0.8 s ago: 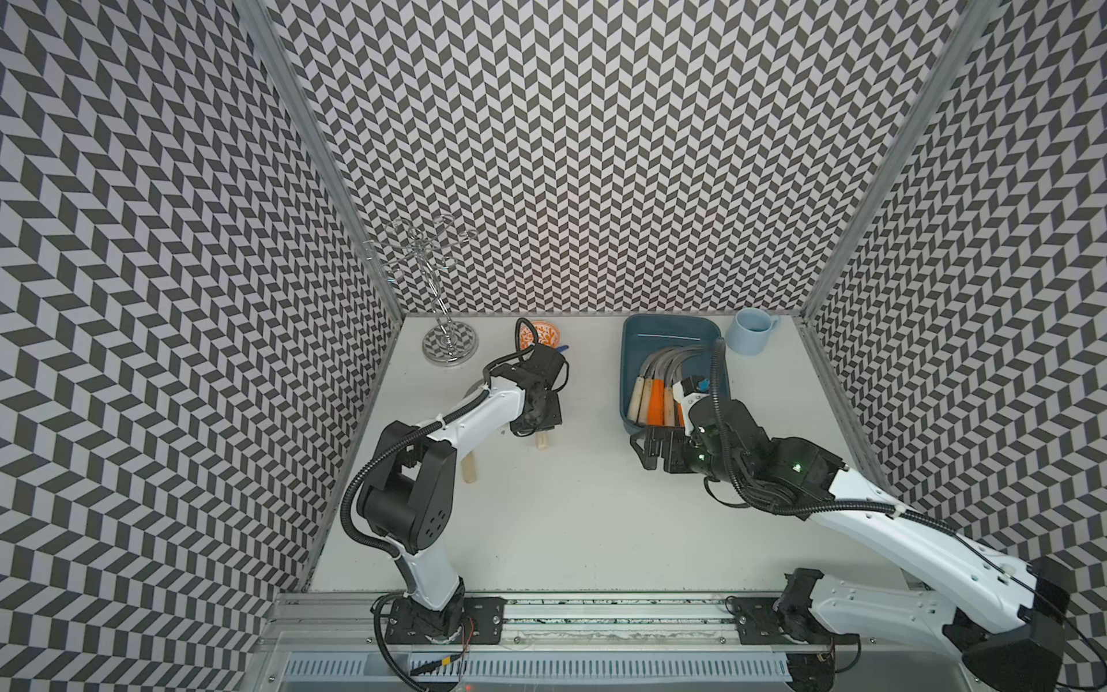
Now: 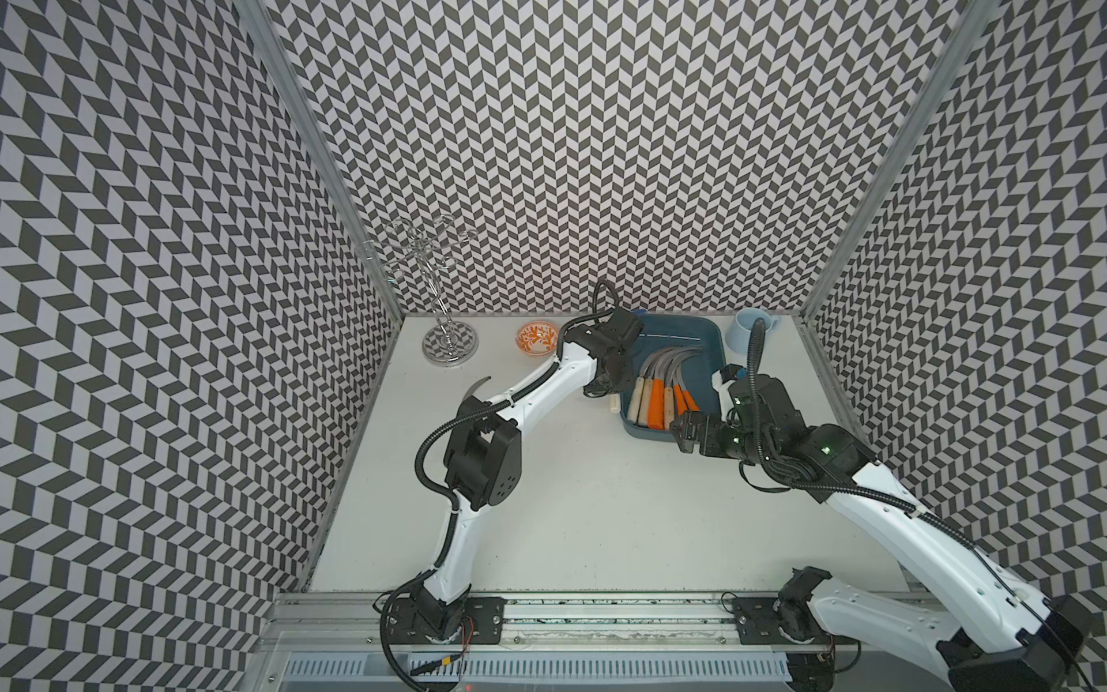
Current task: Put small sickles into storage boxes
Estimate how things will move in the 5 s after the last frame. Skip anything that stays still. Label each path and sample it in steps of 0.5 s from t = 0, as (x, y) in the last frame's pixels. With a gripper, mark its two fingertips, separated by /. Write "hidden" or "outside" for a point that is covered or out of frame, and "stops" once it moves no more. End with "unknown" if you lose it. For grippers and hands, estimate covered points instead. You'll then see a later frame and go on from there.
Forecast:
blue-bladed sickle with wooden handle: (619, 362) (634, 369) (646, 376) stops
left gripper: (621, 391)/(609, 393) (635, 397)/(623, 398) (649, 400)/(633, 402) (659, 391)/(629, 393) (650, 383)/(621, 386) (598, 408)/(569, 413) (544, 428)/(512, 439) (503, 443)/(470, 458) (484, 452)/(455, 466) (483, 452)/(462, 462) (483, 453)/(469, 458)
right gripper: (680, 450)/(673, 422) (687, 453)/(679, 426) (692, 456)/(683, 430) (693, 461)/(682, 433) (689, 462)/(676, 435) (671, 473)/(652, 445) (633, 490)/(611, 464) (606, 501)/(583, 477) stops

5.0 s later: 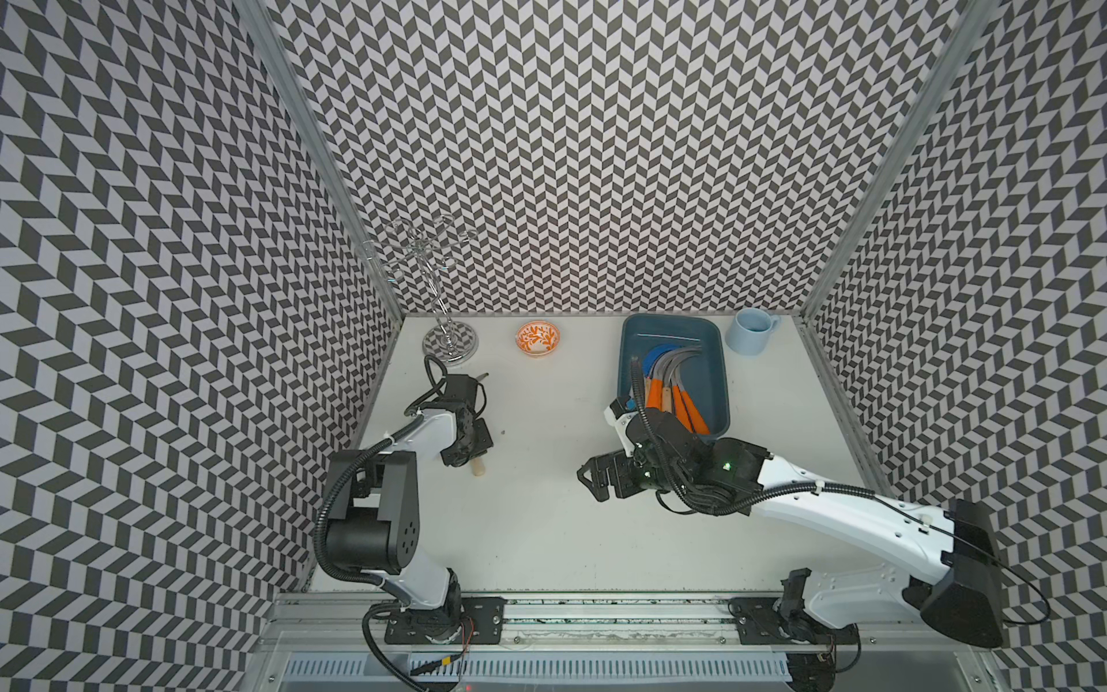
grey-bladed sickle with wooden handle: (472, 424) (507, 401) (537, 389) (586, 373) (635, 369) (665, 378) (671, 388) stops
left gripper: (483, 453)/(469, 458) (514, 432)/(502, 436) (543, 420)/(531, 422) (590, 403)/(578, 405) (639, 398)/(626, 400) (667, 406)/(654, 408) (681, 410)/(650, 412) (607, 424)/(590, 411) (533, 438)/(529, 410) (504, 436)/(495, 408) (481, 428)/(466, 395)
right gripper: (598, 500)/(578, 474) (614, 476)/(600, 452) (635, 460)/(623, 435) (657, 450)/(649, 423) (677, 448)/(671, 422) (689, 453)/(684, 426) (694, 457)/(687, 429) (701, 446)/(696, 417) (707, 436)/(706, 405) (725, 438)/(723, 404) (732, 432)/(735, 396)

